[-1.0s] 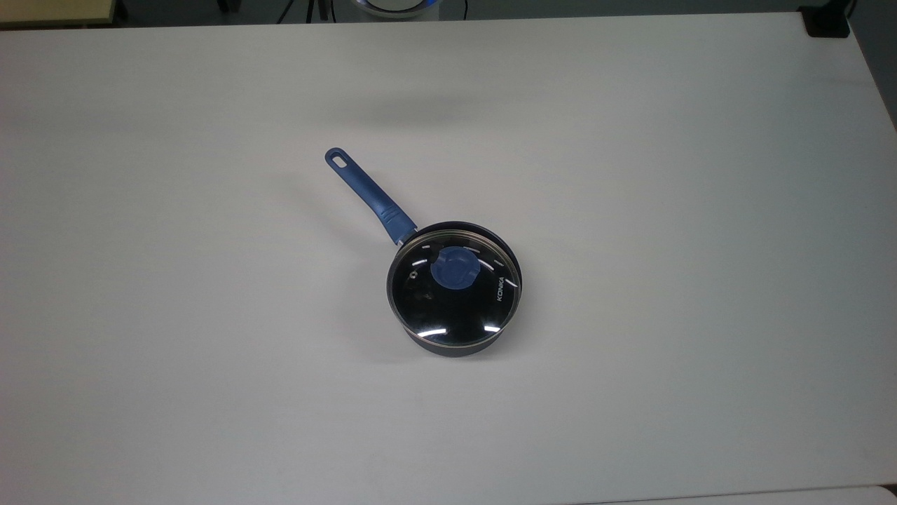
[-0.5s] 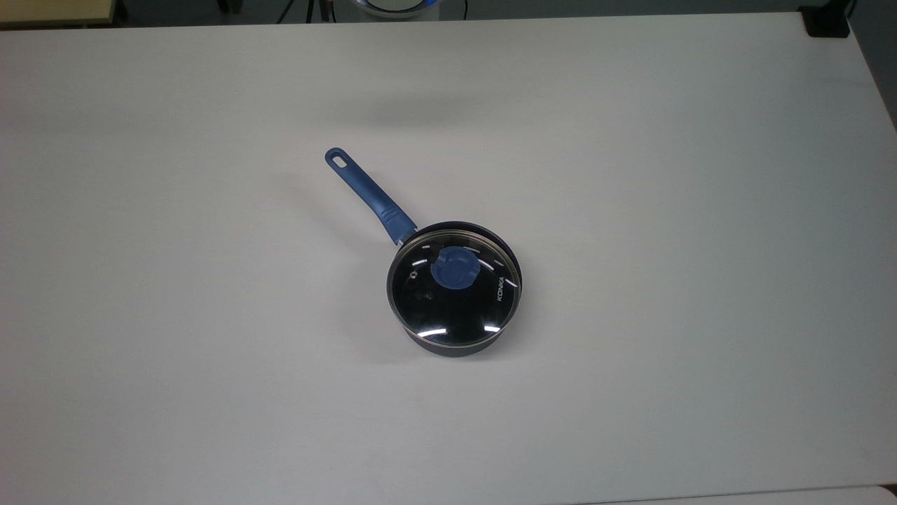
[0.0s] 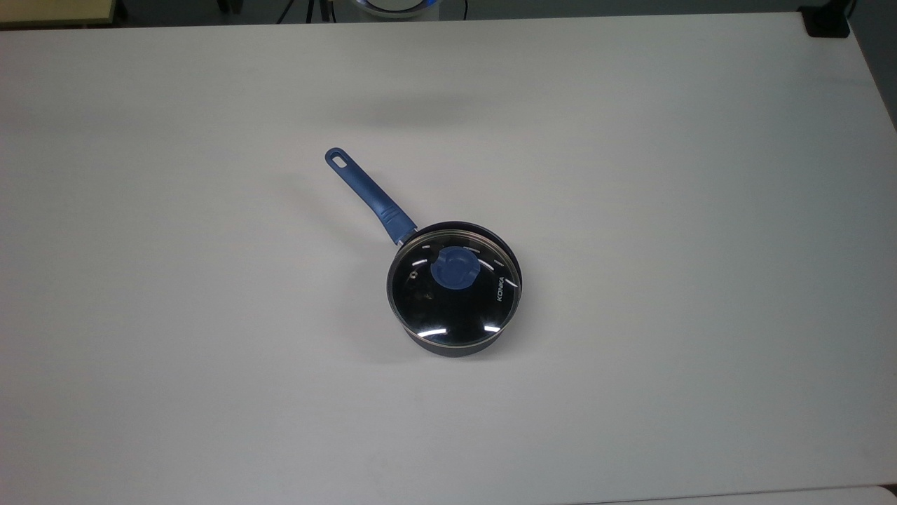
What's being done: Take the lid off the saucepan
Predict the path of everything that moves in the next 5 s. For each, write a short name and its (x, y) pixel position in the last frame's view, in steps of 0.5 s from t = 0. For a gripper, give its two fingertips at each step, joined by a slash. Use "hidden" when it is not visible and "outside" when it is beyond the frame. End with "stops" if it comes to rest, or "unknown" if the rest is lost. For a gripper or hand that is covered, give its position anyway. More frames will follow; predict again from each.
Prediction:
glass lid with blue knob: (453, 288) (453, 288) (453, 288) (453, 288) (453, 288) (453, 288) (451, 288) (442, 288) (375, 221) (276, 122) (233, 84)
black two-finger gripper: outside (242, 59)/(332, 56) (316, 154)/(400, 169) (382, 223)/(457, 245) (410, 250)/(480, 273) (423, 261)/(492, 283) (431, 262)/(478, 277) (420, 261)/(469, 276) (352, 197)/(403, 211) (251, 109)/(303, 113) (207, 78)/(258, 72)

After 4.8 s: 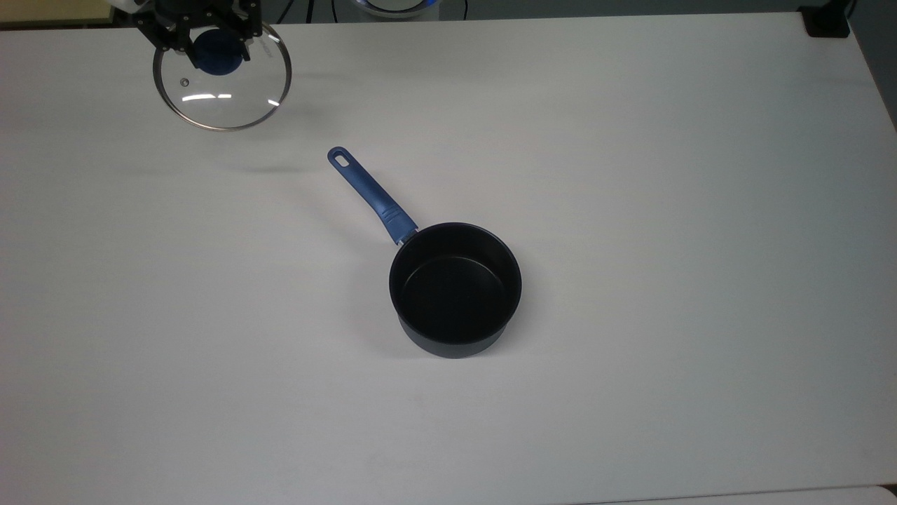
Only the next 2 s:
glass lid with blue knob: (221, 70) (257, 111) (294, 138) (347, 144) (353, 144)
black two-finger gripper: (195, 66)/(247, 59) (233, 103)/(279, 97) (273, 129)/(315, 124) (311, 137)/(370, 135) (301, 100)/(372, 101)

